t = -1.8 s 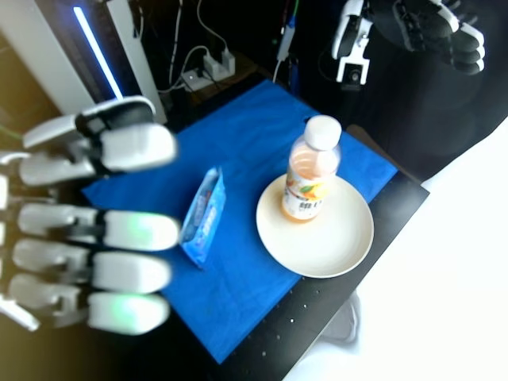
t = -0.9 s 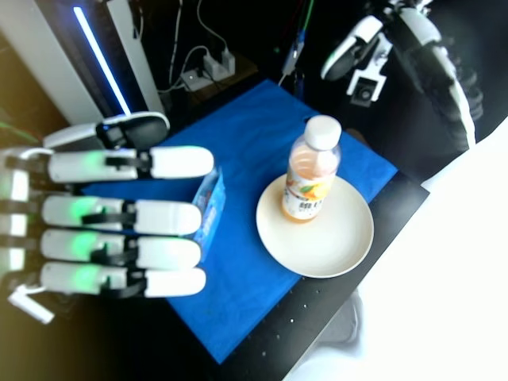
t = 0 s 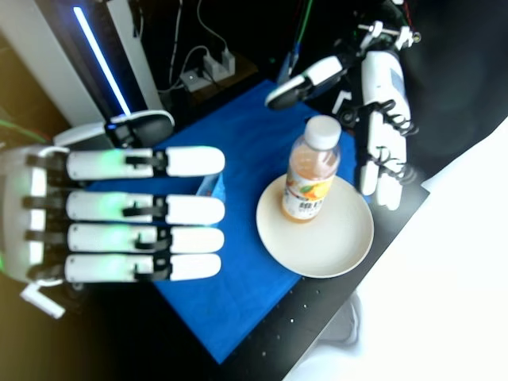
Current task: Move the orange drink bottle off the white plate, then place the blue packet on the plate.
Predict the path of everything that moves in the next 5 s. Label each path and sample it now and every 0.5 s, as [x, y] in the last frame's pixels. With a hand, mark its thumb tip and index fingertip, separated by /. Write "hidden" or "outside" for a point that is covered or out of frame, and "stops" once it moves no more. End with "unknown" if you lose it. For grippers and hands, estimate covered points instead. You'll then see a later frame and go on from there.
orange drink bottle: [311, 170] [311, 170] [311, 170] [312, 154] [312, 135] [306, 108] [291, 100] [285, 104] [286, 103] [282, 101] [282, 101]
left robot hand: [171, 122]/[222, 160] [172, 121]/[225, 163] [172, 121]/[225, 167] [172, 119]/[227, 166] [173, 115]/[229, 165] [171, 113]/[229, 166] [170, 110]/[230, 165] [171, 106]/[233, 160] [172, 103]/[235, 154] [172, 104]/[233, 147] [173, 105]/[228, 129]
right robot hand: [268, 104]/[367, 192] [264, 113]/[354, 206] [272, 139]/[347, 217] [277, 133]/[337, 200] [280, 119]/[325, 176] [278, 96]/[306, 145] [269, 86]/[289, 133] [266, 88]/[284, 133] [264, 87]/[292, 139] [255, 75]/[300, 137] [252, 55]/[310, 118]

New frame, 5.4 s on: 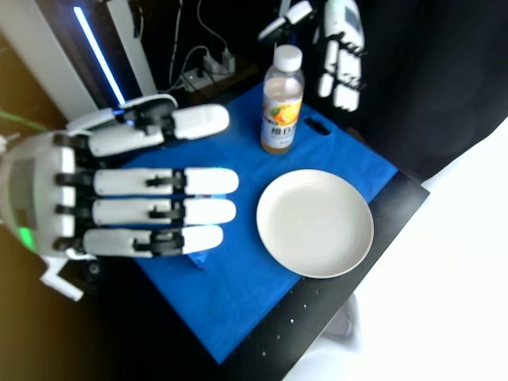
blue packet: [203, 217] [203, 217] [203, 217] [203, 217] [203, 217] [203, 217] [202, 217] [207, 209] [228, 192] [275, 185] [309, 179]
left robot hand: [174, 104]/[227, 117] [177, 141]/[259, 192] [183, 157]/[271, 184] [187, 174]/[278, 181] [188, 189]/[265, 199] [189, 205]/[252, 217] [189, 208]/[221, 212] [195, 199]/[225, 202] [214, 179]/[250, 181] [261, 172]/[296, 172] [298, 168]/[329, 166]
right robot hand: [260, 39]/[323, 94] [300, 48]/[383, 90] [324, 51]/[430, 85] [342, 53]/[468, 81] [336, 49]/[470, 81] [330, 46]/[471, 82] [326, 46]/[468, 84] [324, 48]/[466, 86] [321, 52]/[464, 91] [322, 58]/[462, 98] [322, 67]/[460, 105]

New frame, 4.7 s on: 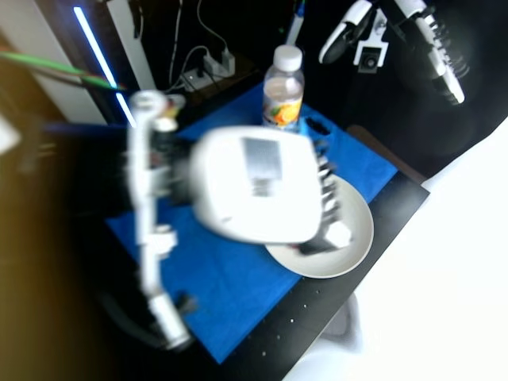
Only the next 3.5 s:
blue packet: [298, 183] [311, 181] [308, 199] [302, 205] [301, 208] stops
left robot hand: [286, 171]/[317, 170] [302, 171]/[332, 170] [298, 189]/[328, 191] [293, 194]/[324, 196] [290, 195]/[328, 197] [284, 191]/[352, 193] [269, 179]/[365, 172] [258, 171]/[359, 154]
right robot hand: [322, 61]/[460, 101] [321, 66]/[463, 104] [318, 55]/[477, 92] [315, 53]/[477, 90] [316, 53]/[477, 90] [318, 53]/[477, 90] [328, 44]/[482, 81] [337, 36]/[487, 72]

